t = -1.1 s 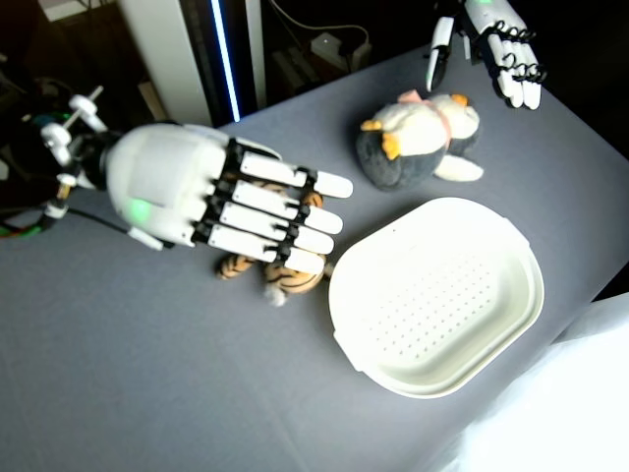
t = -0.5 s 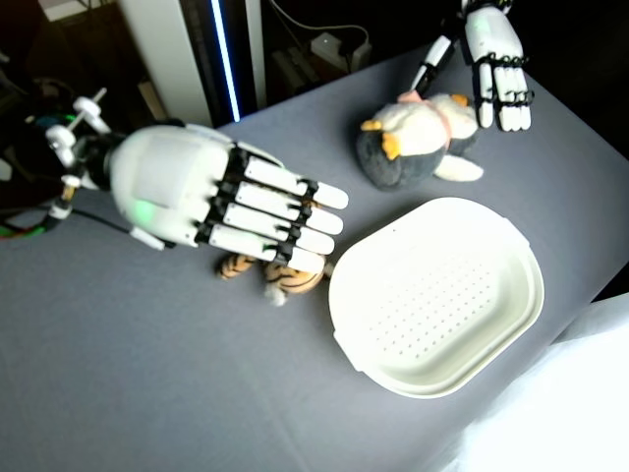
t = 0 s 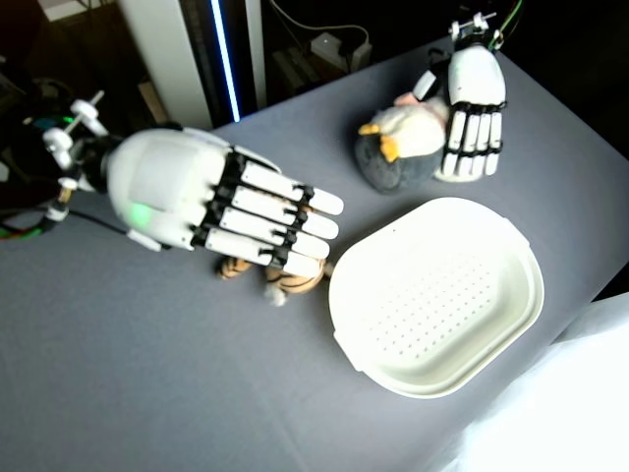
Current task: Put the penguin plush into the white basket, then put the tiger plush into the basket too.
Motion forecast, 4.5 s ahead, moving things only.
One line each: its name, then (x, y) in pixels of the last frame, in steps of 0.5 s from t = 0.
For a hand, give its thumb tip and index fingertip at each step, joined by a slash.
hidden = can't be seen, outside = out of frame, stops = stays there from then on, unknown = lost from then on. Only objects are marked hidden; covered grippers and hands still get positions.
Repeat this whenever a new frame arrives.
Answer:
penguin plush: (417, 143) (458, 145) (482, 165) (480, 210) (485, 226) stops
striped tiger plush: (267, 226) (267, 226) (267, 226) (267, 226) (267, 226) (267, 231) (267, 240) (304, 262) (416, 323) (409, 330)
left robot hand: (279, 173)/(340, 207) (281, 172)/(343, 206) (280, 170)/(344, 200) (275, 165)/(342, 190) (258, 108)/(330, 93) (270, 167)/(320, 166) (281, 187)/(322, 184) (324, 187)/(370, 173) (421, 215)/(472, 203) (395, 168)/(479, 157)
right robot hand: (410, 104)/(447, 174) (453, 101)/(503, 165) (477, 116)/(534, 179) (470, 160)/(527, 227) (438, 126)/(512, 126) (413, 100)/(497, 91) (407, 95)/(493, 86) (408, 95)/(492, 86) (409, 92)/(496, 80) (416, 90)/(508, 76)

